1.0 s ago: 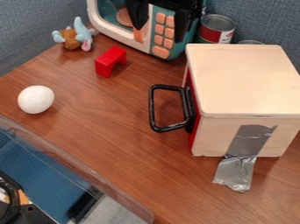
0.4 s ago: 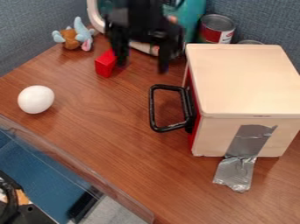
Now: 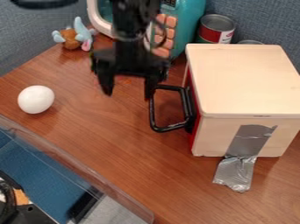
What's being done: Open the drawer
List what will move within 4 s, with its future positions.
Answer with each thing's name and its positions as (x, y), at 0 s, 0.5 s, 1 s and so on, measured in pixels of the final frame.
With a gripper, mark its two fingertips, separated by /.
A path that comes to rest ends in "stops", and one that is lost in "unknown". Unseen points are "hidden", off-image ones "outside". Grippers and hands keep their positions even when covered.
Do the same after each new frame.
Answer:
wooden drawer with red front and black handle: (231, 104) (231, 104) (231, 104) (228, 104) (223, 104) (204, 104) (189, 104) (183, 103) (177, 105)
black robot gripper: (108, 95)/(148, 100) (119, 106)/(157, 104) (123, 120)/(159, 117) (130, 127)/(156, 125) (136, 128)/(146, 126) (117, 127)/(127, 125) (101, 126)/(112, 125) (95, 125)/(105, 124) (84, 129)/(101, 129)

